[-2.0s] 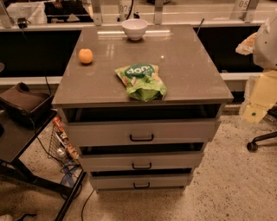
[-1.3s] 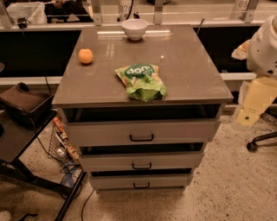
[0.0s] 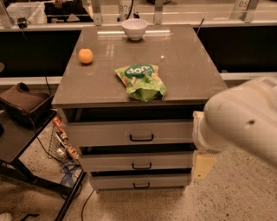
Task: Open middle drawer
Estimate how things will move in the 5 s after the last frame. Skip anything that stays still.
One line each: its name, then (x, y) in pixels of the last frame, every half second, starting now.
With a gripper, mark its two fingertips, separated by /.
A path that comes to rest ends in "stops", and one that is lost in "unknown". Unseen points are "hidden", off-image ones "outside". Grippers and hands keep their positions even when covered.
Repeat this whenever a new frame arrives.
robot gripper: (196, 114)/(197, 178) (196, 132)/(199, 196) (195, 136)/(198, 201) (180, 146)/(185, 209) (160, 161)/(169, 219) (153, 164)/(160, 219) (150, 163)/(153, 215) (148, 163)/(151, 211) (146, 161)/(148, 210) (145, 161)/(145, 207) (143, 161)/(141, 204)

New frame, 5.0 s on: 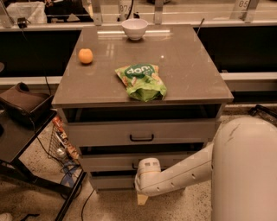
gray drawer with black handle: (141, 159) (141, 159) (141, 161) (141, 167) (141, 168) (141, 170) (142, 172) stops
robot gripper: (143, 161)/(141, 204) (143, 165)/(141, 191) (143, 170)/(142, 175) (143, 176)/(143, 180) (145, 181)/(144, 185) (147, 186)/(146, 190) (148, 190)/(148, 194) (149, 193)/(148, 197) stops

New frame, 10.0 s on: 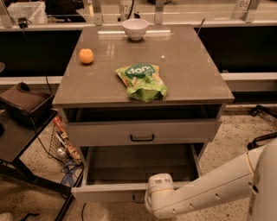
robot gripper: (149, 193)/(148, 197) (150, 194)/(149, 198) (152, 194)/(152, 198) (157, 195)/(156, 198) (161, 195)/(160, 199) (163, 188)/(163, 192) (165, 182)/(165, 186) (174, 163)/(173, 167) (177, 161)/(177, 164) (174, 166)/(174, 170) (172, 170)/(172, 174)

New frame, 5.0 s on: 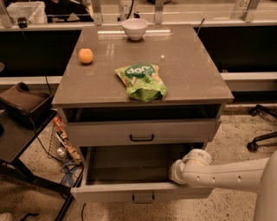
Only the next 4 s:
gray drawer with black handle: (142, 174) (142, 181) (142, 184) (142, 191) (142, 194) (142, 196) stops
robot gripper: (172, 170)/(172, 174) (174, 180)/(174, 184) (177, 186)/(177, 190) (180, 194)/(180, 198) (183, 207)/(183, 211) (184, 210)/(184, 214) (184, 214)/(184, 218) (184, 208)/(185, 218) (184, 194)/(186, 219)

